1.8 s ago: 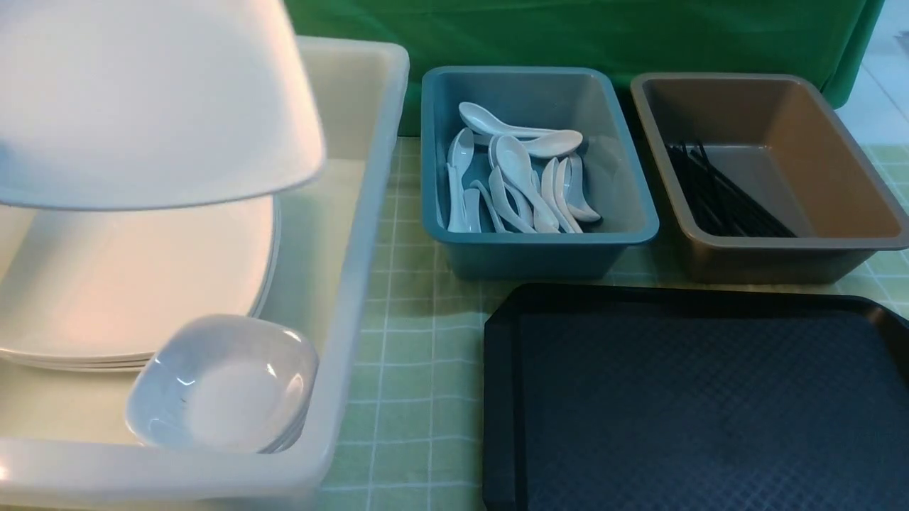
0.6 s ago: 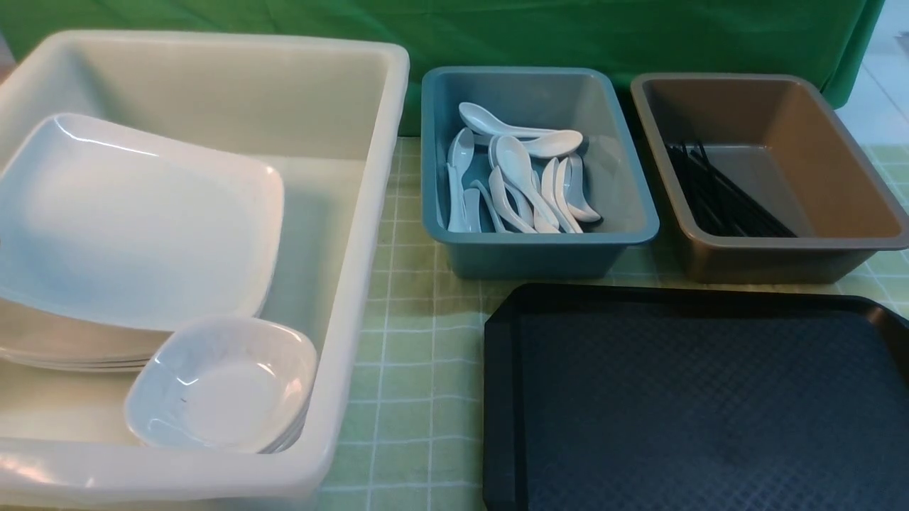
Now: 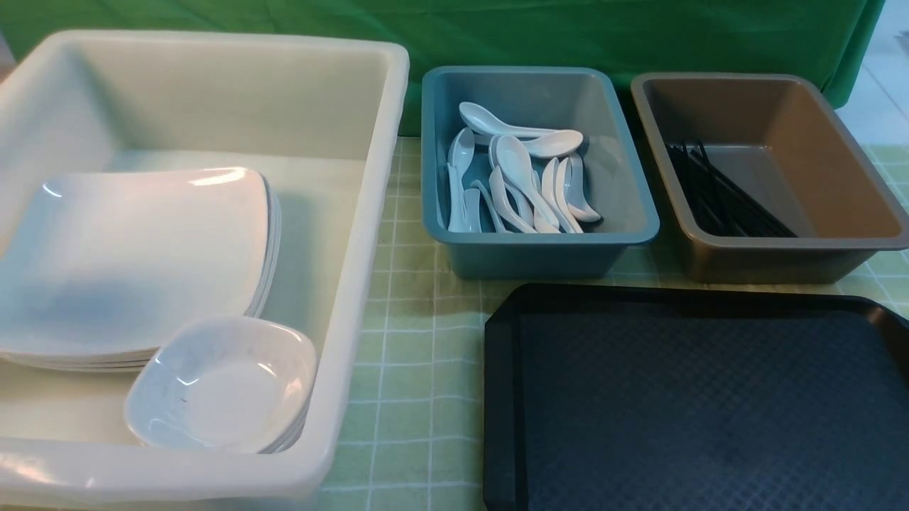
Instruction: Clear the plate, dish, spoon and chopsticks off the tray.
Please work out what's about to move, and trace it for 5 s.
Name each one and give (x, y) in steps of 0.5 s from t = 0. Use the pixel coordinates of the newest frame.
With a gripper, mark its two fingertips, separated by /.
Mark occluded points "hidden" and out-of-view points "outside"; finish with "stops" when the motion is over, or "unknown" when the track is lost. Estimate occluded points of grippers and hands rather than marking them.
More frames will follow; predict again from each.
robot's left gripper: outside outside (85, 270)/(86, 270) (129, 330)/(129, 330) (112, 322)/(113, 322) (102, 315)/(102, 314) (100, 315)/(100, 314) (99, 315)/(100, 315) (99, 315)/(100, 315) (99, 316)/(100, 315) (93, 296)/(94, 296)
robot's right gripper: outside outside outside (833, 400)/(833, 400) (497, 315)/(497, 315) (302, 353)/(302, 353) (560, 378)/(560, 378) outside (843, 478)/(845, 468) (843, 484)/(847, 466) outside

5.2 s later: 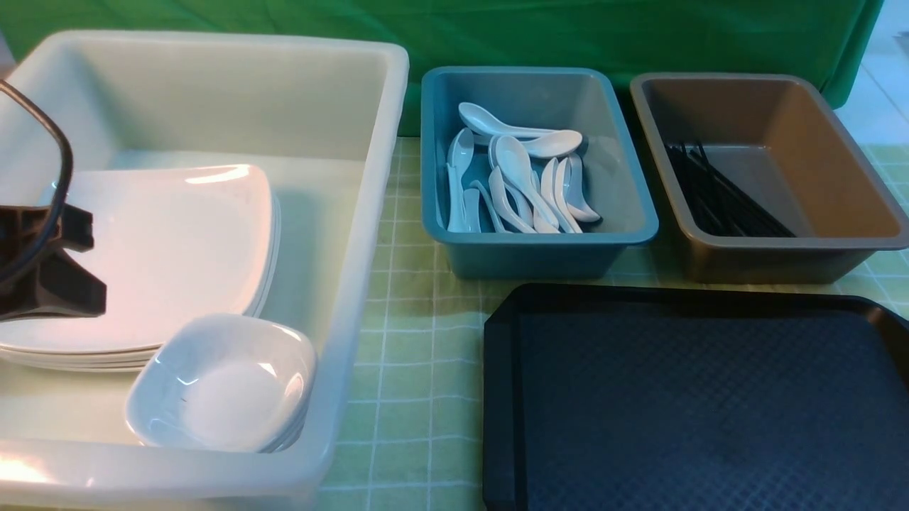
robot's left gripper: (92, 293)/(94, 292) (92, 293)/(94, 292) (87, 348)/(89, 348) outside outside outside outside stops

